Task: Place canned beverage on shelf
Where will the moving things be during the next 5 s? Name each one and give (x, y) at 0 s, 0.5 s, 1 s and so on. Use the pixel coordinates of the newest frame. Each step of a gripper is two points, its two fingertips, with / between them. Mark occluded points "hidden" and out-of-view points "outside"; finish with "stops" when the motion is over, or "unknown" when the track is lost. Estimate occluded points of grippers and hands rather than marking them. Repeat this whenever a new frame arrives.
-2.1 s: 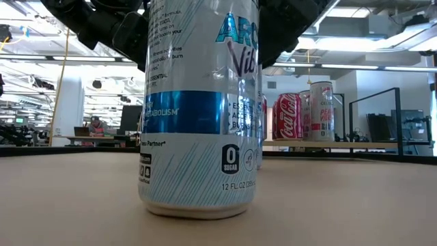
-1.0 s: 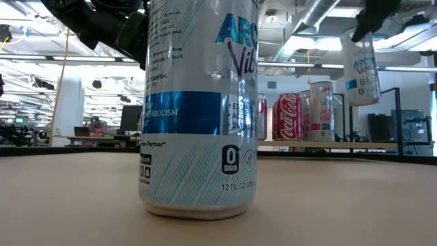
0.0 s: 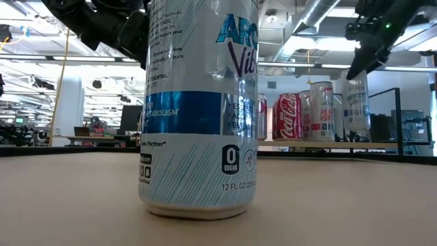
white and blue Celsius can: (356, 100) (357, 109) (359, 111) (359, 111) (359, 111) (359, 111) (359, 111) (359, 111) (356, 112) (354, 112) (349, 114)
robot's right gripper: (346, 79)/(352, 81) (347, 93)/(354, 95) (350, 94)/(359, 96) (345, 85)/(356, 88) (341, 51)/(352, 58) (349, 58)/(354, 65) (365, 77)/(366, 78) (364, 88)/(364, 88) (364, 92)/(364, 92) (363, 91)/(363, 91) (358, 96)/(359, 96)

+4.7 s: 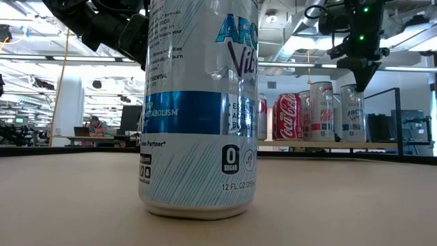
white and blue Celsius can: (353, 113) (346, 114) (344, 115) (341, 115) (340, 115) (338, 116) stops
robot's left gripper: (200, 82)/(191, 71) (198, 84)/(190, 73) (198, 86)/(190, 75) (198, 86)/(190, 76) (198, 86)/(192, 76) (198, 87)/(191, 77) (198, 87)/(191, 76) (197, 84)/(187, 67) (191, 86)/(175, 67) (190, 80)/(167, 60) (190, 80)/(167, 60)
robot's right gripper: (361, 91)/(361, 91) (354, 101)/(354, 101) (354, 103)/(354, 103) (353, 103)/(353, 103) (344, 92)/(345, 92) (341, 98)/(342, 98) (340, 97)/(341, 97) (331, 75)/(331, 75) outside outside outside

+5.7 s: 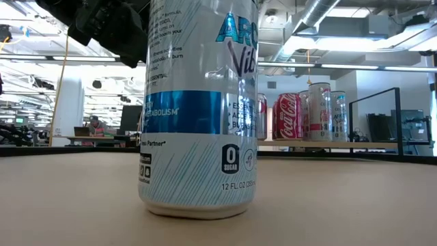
white and blue Celsius can: (201, 96) (201, 96) (202, 95) (201, 94) (244, 91) (316, 87) (373, 85) (367, 94) (361, 103) (356, 111) (356, 111)
robot's right gripper: outside outside outside outside/(187, 7) outside (336, 7)/(334, 14) (361, 62)/(370, 61) (351, 71)/(361, 69) (348, 86)/(358, 86) (343, 91)/(353, 91) (343, 93)/(353, 93)

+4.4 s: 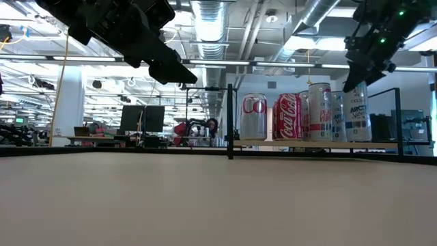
robot's left gripper: (193, 79)/(175, 59) (193, 79)/(174, 60) (193, 80)/(175, 59) (192, 80)/(174, 59) (196, 59)/(180, 36) (179, 32)/(171, 15) (160, 29)/(155, 11) (140, 35)/(140, 34) (125, 42)/(125, 42) (115, 51)/(115, 51) (116, 63)/(116, 63)
robot's right gripper: (344, 91)/(354, 91) (343, 92)/(353, 92) (341, 93)/(353, 93) (335, 81)/(347, 81) (317, 10)/(320, 26) outside/(324, 4) (310, 35)/(310, 35) (306, 70)/(306, 70) (311, 73)/(311, 73) (327, 61)/(327, 61) (334, 72)/(334, 72)

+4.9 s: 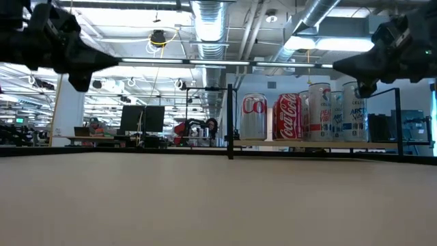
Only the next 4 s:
robot's left gripper: (116, 60)/(116, 60) (115, 65)/(115, 65) (113, 75)/(113, 75) stops
robot's right gripper: (332, 68)/(332, 68) (341, 80)/(341, 80) stops

